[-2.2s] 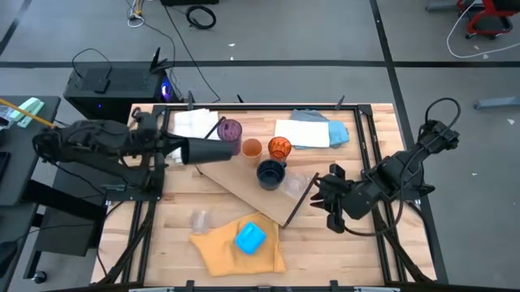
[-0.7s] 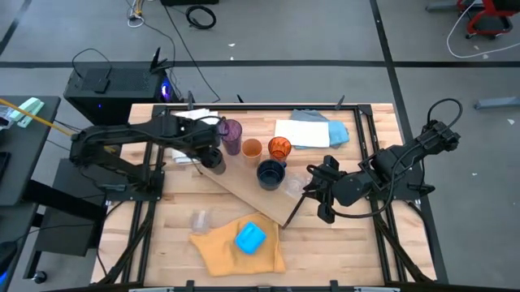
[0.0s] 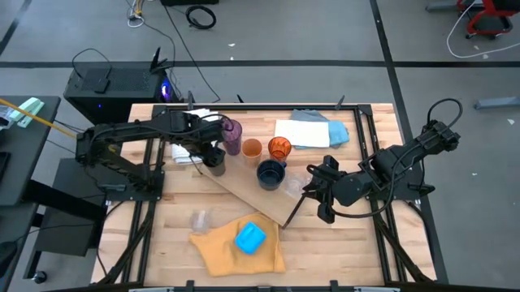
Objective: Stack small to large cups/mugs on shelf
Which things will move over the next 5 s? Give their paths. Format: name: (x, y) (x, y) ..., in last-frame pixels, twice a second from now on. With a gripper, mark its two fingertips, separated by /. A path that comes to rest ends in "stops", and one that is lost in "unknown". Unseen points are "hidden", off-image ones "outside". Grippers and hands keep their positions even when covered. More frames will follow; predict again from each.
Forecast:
robot's left gripper: (206, 153)/(206, 153) (207, 151)/(207, 151) (209, 152)/(210, 153) (206, 150)/(214, 155) (225, 139)/(234, 147) (231, 194)/(235, 206) (226, 214)/(231, 225) (227, 208)/(233, 217) stops
robot's right gripper: (303, 195)/(304, 190) (303, 195)/(303, 190) (302, 195)/(303, 190) (302, 195)/(303, 190) (302, 195)/(303, 190) (302, 195)/(303, 190) (303, 198)/(304, 193) (308, 207)/(309, 202) (302, 188)/(303, 183) (286, 146)/(288, 143) (281, 147)/(285, 141)

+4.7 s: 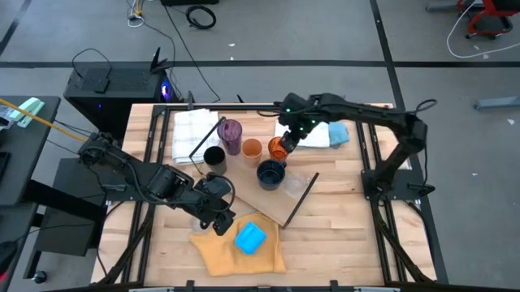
translucent orange cup: (279, 150) (279, 150) (279, 150) (279, 150) (279, 150) (279, 150) (281, 149) (279, 151) (268, 157) (257, 163) (251, 168)
robot's left gripper: (229, 206)/(235, 215) (229, 206)/(234, 215) (229, 206)/(234, 215) (229, 205)/(234, 214) (229, 205)/(234, 213) (229, 205)/(234, 214) (228, 206)/(233, 215) (227, 207)/(232, 215) (226, 205)/(231, 213) (225, 205)/(229, 213) (200, 186)/(205, 195)
robot's right gripper: (284, 144)/(287, 141) (276, 141)/(281, 134) (280, 137)/(286, 128) (281, 141)/(288, 133) (280, 144)/(287, 136) (281, 143)/(285, 138) (282, 139)/(282, 139) (290, 127)/(290, 127) (287, 103)/(287, 103) (264, 148)/(264, 147) (251, 166)/(251, 166)

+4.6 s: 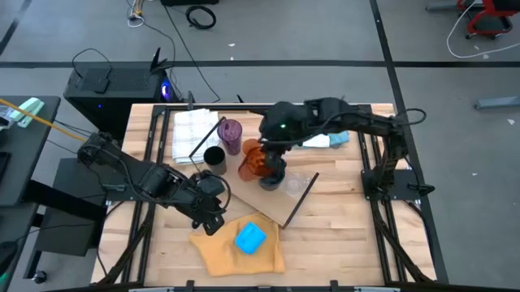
translucent orange cup: (255, 165) (249, 169) (244, 173) (239, 173) (240, 171) (240, 171) (238, 174) stops
robot's left gripper: (222, 203)/(226, 212) (200, 183)/(204, 192) (198, 171)/(200, 183) stops
robot's right gripper: (262, 150)/(262, 150) (249, 167)/(249, 167) (244, 164)/(244, 164) (249, 165)/(249, 165) (251, 159)/(251, 159) (251, 163)/(251, 163) (249, 167)/(249, 167) (249, 167)/(249, 167) (251, 166)/(251, 166) (251, 165)/(251, 165) (247, 167)/(248, 167)

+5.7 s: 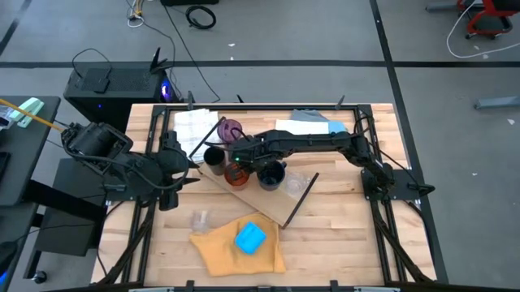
robot's left gripper: (199, 167)/(200, 180) (199, 167)/(200, 180) (199, 167)/(200, 180) (199, 170)/(201, 182) (230, 206)/(234, 215) (241, 225)/(248, 232) (242, 223)/(249, 229) (242, 230)/(249, 237) (243, 229)/(250, 236) (248, 229)/(250, 232) (254, 224)/(256, 227)
robot's right gripper: (246, 168)/(248, 167) (244, 167)/(249, 165) (242, 179)/(246, 176) (274, 230)/(274, 222) (304, 226)/(305, 219) (329, 221)/(329, 216) (334, 226)/(333, 221) (332, 225)/(332, 220) stops

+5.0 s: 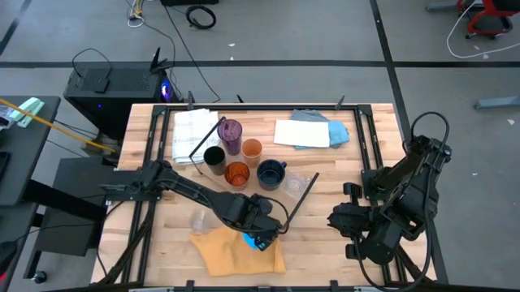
bright blue mug: (257, 234) (261, 220) (260, 208) (259, 204) (258, 199) (258, 195) (257, 208) (256, 224) (262, 218) (261, 213) (257, 205)
robot's left gripper: (254, 224)/(256, 227) (247, 222)/(250, 224) (245, 215)/(247, 217) (244, 205)/(247, 207) (247, 202)/(249, 204) (244, 202)/(247, 204) (242, 205)/(246, 207) (245, 205)/(246, 206) (246, 207)/(247, 207) (244, 205)/(245, 206) (234, 196)/(234, 196)
robot's right gripper: (329, 224)/(329, 219) (329, 225)/(329, 219) (325, 220)/(326, 215) (325, 220)/(325, 214) (322, 215)/(323, 210) stops

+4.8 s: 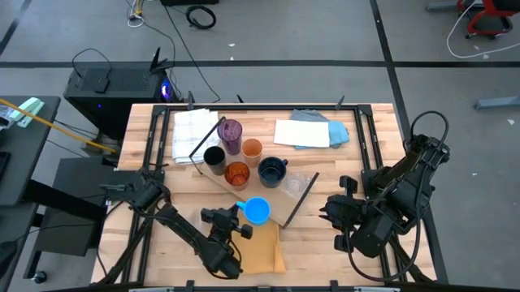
bright blue mug: (256, 211) (258, 196) stops
robot's left gripper: (237, 204)/(238, 204) (238, 193)/(239, 193) (238, 193)/(242, 194) (236, 193)/(244, 195) (235, 195)/(243, 197) (238, 207)/(245, 210) (246, 223)/(253, 228) (255, 227)/(259, 231) (260, 222)/(261, 223) (265, 214)/(266, 214) (265, 208)/(266, 209)

